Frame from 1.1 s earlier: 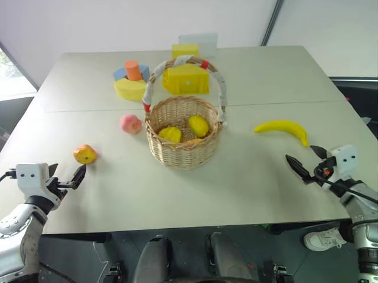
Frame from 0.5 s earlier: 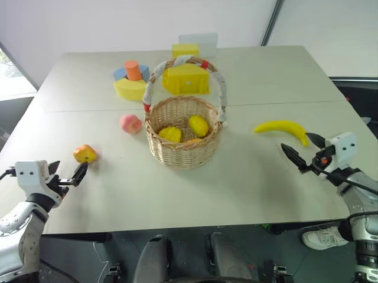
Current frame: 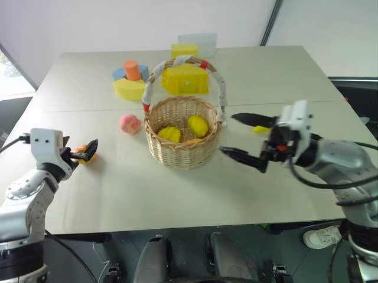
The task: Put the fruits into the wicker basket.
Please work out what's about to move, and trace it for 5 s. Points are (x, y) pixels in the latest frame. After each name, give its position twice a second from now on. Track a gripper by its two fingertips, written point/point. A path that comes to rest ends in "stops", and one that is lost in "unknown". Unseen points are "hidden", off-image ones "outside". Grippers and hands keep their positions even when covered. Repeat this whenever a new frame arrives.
red-yellow mango: (85, 154) (85, 154) (84, 149) (127, 131) (175, 120) (183, 125) (184, 123) stops
pink peach: (131, 124) (131, 124) (131, 124) hidden hidden (131, 124) (131, 124) (126, 124) (136, 118) (166, 112) (178, 117)
left gripper: (70, 137)/(97, 139) (73, 149)/(98, 149) (75, 147)/(99, 148) (118, 126)/(140, 135) (157, 105)/(178, 123) (129, 107)/(151, 121) (105, 115)/(129, 123) (115, 119)/(134, 124) (126, 112)/(144, 121) (159, 105)/(177, 123) (175, 116)/(192, 137)
right gripper: (231, 116)/(219, 148) (190, 124)/(183, 160) (189, 123)/(181, 159) (193, 113)/(185, 149) (199, 103)/(189, 139) (196, 109)/(185, 144) (189, 115)/(176, 147) (191, 111)/(177, 141) (197, 110)/(182, 140) (215, 110)/(202, 136) (246, 115)/(233, 134)

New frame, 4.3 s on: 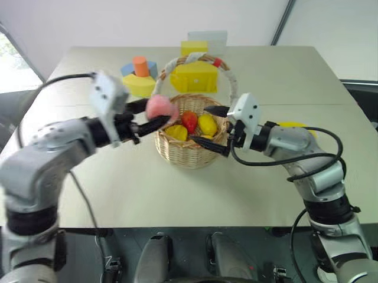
red-yellow mango: (182, 123) (182, 122) (181, 121) (180, 120) (180, 120) (180, 120) (180, 120) (180, 120) (215, 113) (259, 103) (294, 94)
pink peach: (161, 110) (173, 115) (185, 121) (194, 125) (194, 125) (194, 125) (194, 125) (194, 125) (228, 119) (270, 111) (304, 104)
yellow banana: (283, 129) (283, 129) (283, 129) (284, 127) (282, 124) (196, 126) (179, 125) (163, 124) (198, 112) (241, 97) (278, 85)
wicker basket: (184, 121) (184, 121) (184, 121) (184, 121) (184, 121) (184, 121) (184, 121) (184, 121) (220, 112) (264, 101) (302, 91)
left gripper: (152, 101)/(171, 117) (169, 111)/(186, 131) (185, 122)/(200, 146) (198, 130)/(212, 157) (175, 119)/(191, 141) (131, 124)/(148, 144) (134, 123)/(152, 143) (138, 122)/(157, 143) (147, 121)/(165, 142) (156, 121)/(172, 142) (165, 119)/(181, 140)
right gripper: (203, 108)/(189, 137) (234, 113)/(220, 134) (264, 117)/(252, 132) (291, 120)/(279, 130) (294, 117)/(284, 125) (207, 113)/(200, 128) (211, 110)/(201, 132) (216, 107)/(202, 136) (258, 103)/(244, 126) (301, 98)/(289, 116) (335, 93)/(325, 107)

